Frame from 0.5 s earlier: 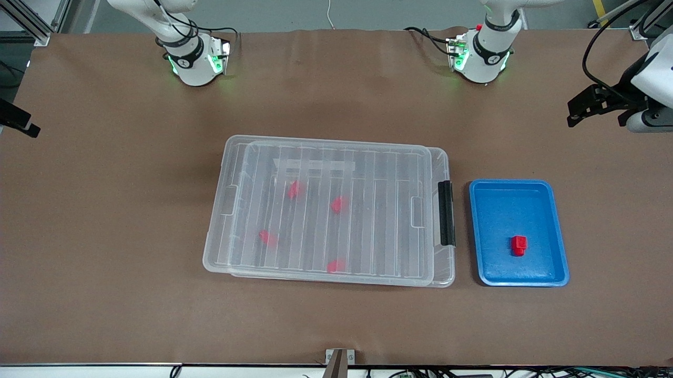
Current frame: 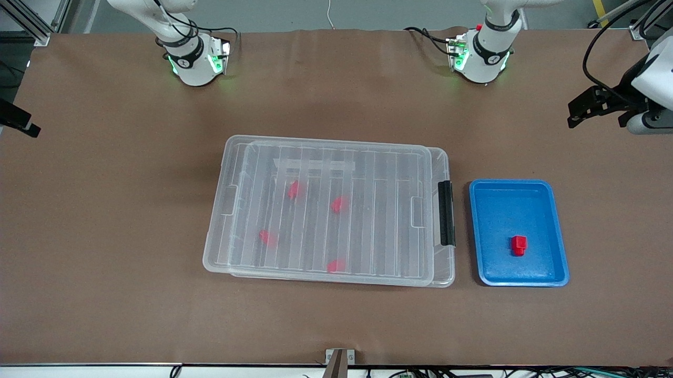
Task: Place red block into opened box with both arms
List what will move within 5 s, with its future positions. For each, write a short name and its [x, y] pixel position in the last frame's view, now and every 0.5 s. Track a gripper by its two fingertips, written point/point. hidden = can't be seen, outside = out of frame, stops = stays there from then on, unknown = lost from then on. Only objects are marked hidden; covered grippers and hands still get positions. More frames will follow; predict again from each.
clear plastic lid: [324, 210] [324, 210] [324, 210] [324, 210] [309, 209] [293, 208] [279, 207] [265, 206] [253, 206] stops
robot's left gripper: [571, 124]/[618, 123] [555, 175]/[595, 173] [522, 219]/[554, 217] [510, 235]/[538, 233] [510, 239]/[525, 239] [514, 248]/[525, 247] [502, 230]/[515, 230] [438, 203]/[450, 202] [398, 209]/[409, 207] [392, 215]/[402, 215] [385, 217]/[405, 216]
robot's right gripper: outside/[37, 133] [72, 158]/[113, 156] [179, 200]/[212, 199] [201, 203]/[232, 203] [189, 205]/[220, 205] [158, 203]/[190, 205] [130, 200]/[162, 202] [116, 204]/[149, 206] [50, 185]/[90, 193] outside/[31, 134] outside/[36, 138]

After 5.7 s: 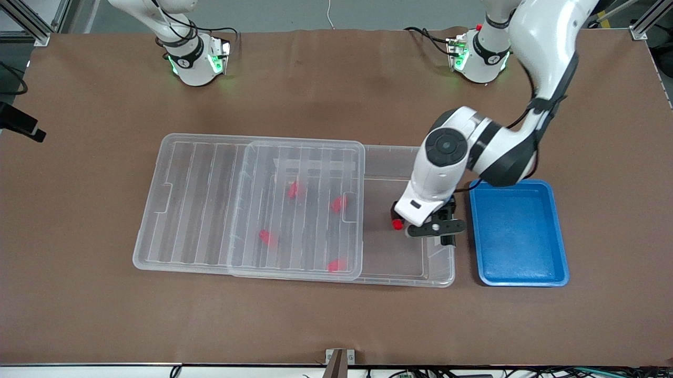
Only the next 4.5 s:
clear plastic lid: [253, 206] [253, 206] [267, 207] [280, 207] [299, 208] [315, 209] stops
robot's left gripper: [402, 220]/[435, 217] [476, 210]/[517, 202] [555, 178]/[601, 173] [592, 144]/[643, 141] [596, 122]/[645, 120] [593, 121]/[642, 120] [593, 121]/[641, 120] [592, 121]/[640, 120] stops
robot's right gripper: outside/[43, 138] [85, 191]/[106, 190] [141, 195]/[141, 195] [164, 195]/[164, 195] [194, 193]/[194, 193] [211, 196]/[211, 196] [199, 194]/[202, 194] [81, 167]/[112, 169] outside/[35, 137] outside/[38, 135]

